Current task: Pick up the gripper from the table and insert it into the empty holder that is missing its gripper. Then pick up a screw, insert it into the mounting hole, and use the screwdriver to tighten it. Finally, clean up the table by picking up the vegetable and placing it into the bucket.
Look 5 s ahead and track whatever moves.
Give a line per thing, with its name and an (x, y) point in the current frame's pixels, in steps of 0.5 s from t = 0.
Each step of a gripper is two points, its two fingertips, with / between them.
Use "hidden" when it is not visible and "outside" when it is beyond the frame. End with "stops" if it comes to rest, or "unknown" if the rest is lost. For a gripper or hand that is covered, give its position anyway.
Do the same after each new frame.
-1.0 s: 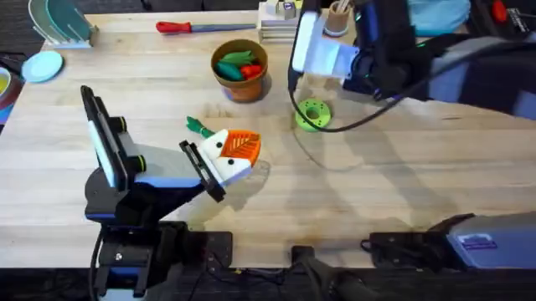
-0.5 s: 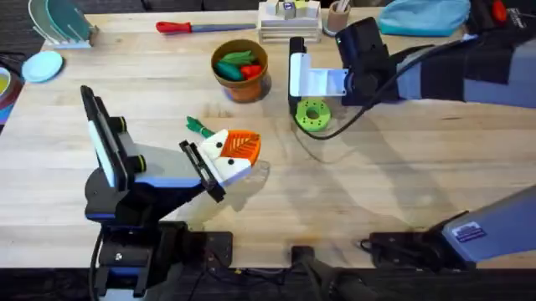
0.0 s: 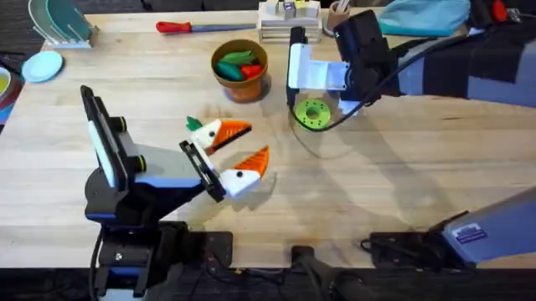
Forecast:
green toy vegetable bundle: (204, 130) (204, 130) (204, 130) (204, 130) (204, 130) (202, 132) (210, 95) (220, 48) (249, 54) (247, 57) (252, 57)
left gripper: (251, 126)/(268, 146) (235, 108)/(269, 141) (197, 95)/(212, 109) (209, 97)/(177, 117) (219, 119)/(185, 140) (210, 128)/(193, 140) (215, 85)/(203, 94) (224, 30)/(213, 38) (254, 43)/(242, 51) (257, 27)/(230, 59) (238, 16)/(213, 32)
right gripper: (352, 100)/(345, 64) (333, 86)/(353, 55) (324, 77)/(350, 50) (319, 76)/(346, 48) (319, 76)/(346, 48) (320, 77)/(346, 48) (320, 77)/(346, 49) (320, 78)/(346, 49) (319, 74)/(347, 45) (323, 58)/(356, 31) (342, 37)/(394, 11)

